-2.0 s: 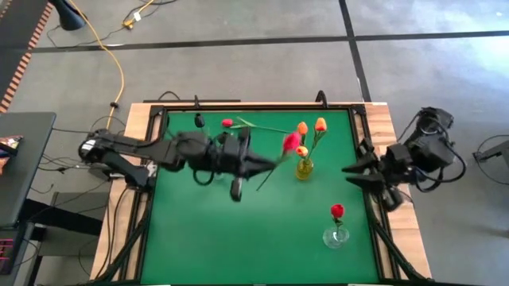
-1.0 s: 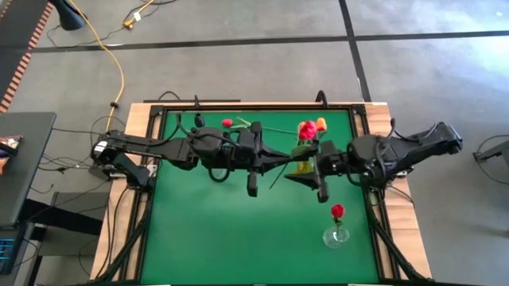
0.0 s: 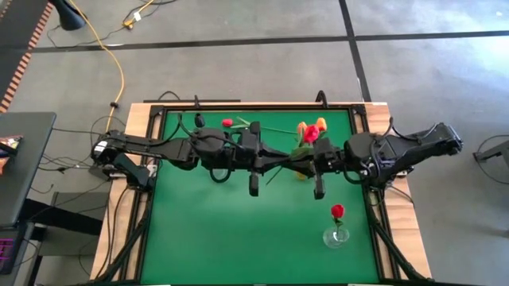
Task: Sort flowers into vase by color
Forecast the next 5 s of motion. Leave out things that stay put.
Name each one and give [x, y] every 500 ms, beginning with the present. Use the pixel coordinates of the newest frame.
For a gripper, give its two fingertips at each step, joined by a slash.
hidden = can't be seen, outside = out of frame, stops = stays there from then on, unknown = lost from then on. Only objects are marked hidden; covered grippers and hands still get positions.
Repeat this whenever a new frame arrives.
red tulip: [293, 155] [316, 142] [342, 152] [355, 172] [362, 203] [354, 217] [341, 225] [335, 227] stops
robot's left gripper: [289, 159]/[289, 160] [279, 150]/[280, 160] [249, 136]/[250, 147] [248, 135]/[249, 145] [246, 128]/[249, 138] [245, 126]/[248, 135] [245, 125]/[248, 135] [245, 125]/[248, 135] [244, 128]/[247, 137] [243, 146]/[244, 156] [244, 139]/[244, 149]
robot's right gripper: [281, 163]/[281, 162] [300, 154]/[300, 153] [334, 173]/[334, 172] [349, 189]/[349, 188] [354, 212]/[354, 212] [347, 221]/[347, 220] [348, 229]/[347, 225] [351, 229]/[350, 221] [346, 194]/[346, 187] [343, 126]/[346, 123] [326, 94]/[330, 93]

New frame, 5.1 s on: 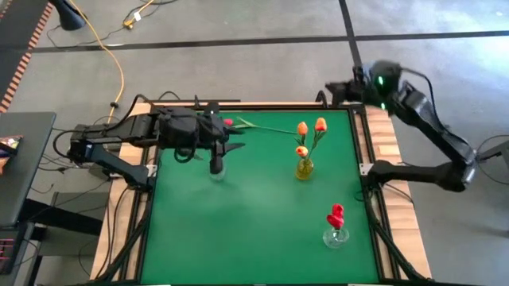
red tulip: [255, 126] [255, 126] [255, 126] [255, 126] [255, 126] [256, 125] [258, 123] [263, 100] [271, 64] [301, 49] [328, 80]
robot's left gripper: [243, 135]/[244, 145] [241, 124]/[244, 132] [241, 127]/[244, 135] [241, 128]/[244, 136] [241, 128]/[244, 136] [241, 128]/[244, 136] [241, 129]/[244, 137] [242, 131]/[244, 140] [242, 132]/[244, 140] [243, 135]/[245, 144] [251, 134]/[252, 143]
robot's right gripper: [325, 87]/[329, 86] [305, 89]/[308, 88] [288, 110]/[292, 109] [280, 126]/[284, 123] [276, 129]/[279, 125] [278, 135]/[281, 130] [280, 133]/[280, 133] [278, 124]/[278, 124] [284, 93]/[284, 93] [308, 81]/[308, 81] [328, 121]/[328, 120]

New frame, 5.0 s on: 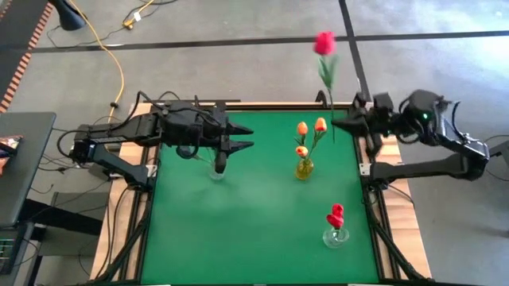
red tulip: [328, 80] [314, 108] [279, 121] [277, 122] [277, 129] [279, 131] [280, 131] [281, 131] [294, 129] [322, 132] [339, 147]
robot's left gripper: [251, 134]/[252, 143] [285, 137]/[284, 148] [285, 136]/[285, 147] [285, 141]/[284, 148] [285, 147]/[285, 147] [283, 150]/[283, 150] [282, 149]/[282, 149] [282, 149]/[282, 149] [281, 146]/[281, 152] [274, 146]/[273, 156] [274, 144]/[273, 154]
robot's right gripper: [328, 121]/[328, 120] [309, 149]/[309, 149] [285, 156]/[285, 156] [283, 157]/[283, 157] [283, 158]/[282, 155] [281, 158]/[279, 148] [276, 162]/[274, 154] [275, 157]/[275, 155] [280, 154]/[280, 154] [312, 157]/[312, 157] [336, 172]/[336, 172]

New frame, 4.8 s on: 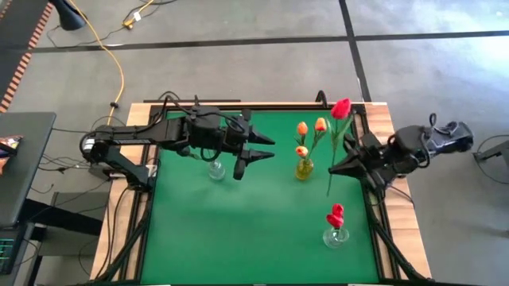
red tulip: [336, 141] [342, 155] [341, 172] [339, 190] [340, 201] [343, 209] [344, 214] stops
robot's left gripper: [274, 145]/[273, 156] [274, 144]/[274, 154] [274, 142]/[274, 153] [274, 143]/[274, 153] [273, 146]/[272, 156] [273, 142]/[273, 152] [272, 140]/[272, 150] [272, 138]/[272, 148] [266, 133]/[267, 143] [247, 126]/[247, 137] [211, 121]/[211, 127]
robot's right gripper: [329, 171]/[329, 171] [342, 182]/[342, 182] [348, 200]/[348, 199] [341, 212]/[341, 212] [338, 219]/[338, 219] [340, 222]/[340, 219] [350, 228]/[350, 225] [355, 210]/[355, 208] [349, 173]/[350, 171] [343, 156]/[343, 156] [345, 152]/[345, 152]

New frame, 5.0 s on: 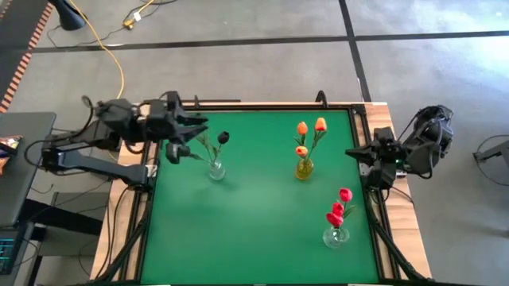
robot's left gripper: [211, 121]/[211, 127] [190, 148]/[190, 148] [198, 183]/[198, 183] [199, 201]/[199, 201] [203, 200]/[203, 200] [202, 191]/[202, 191] [201, 182]/[201, 182] [201, 171]/[201, 171] [201, 166]/[201, 166] stops
robot's right gripper: [345, 152]/[345, 152] [340, 157]/[340, 157] [335, 159]/[335, 158] [334, 156]/[334, 155] [330, 161]/[330, 161] [321, 162]/[321, 162] [319, 152]/[319, 152] stops

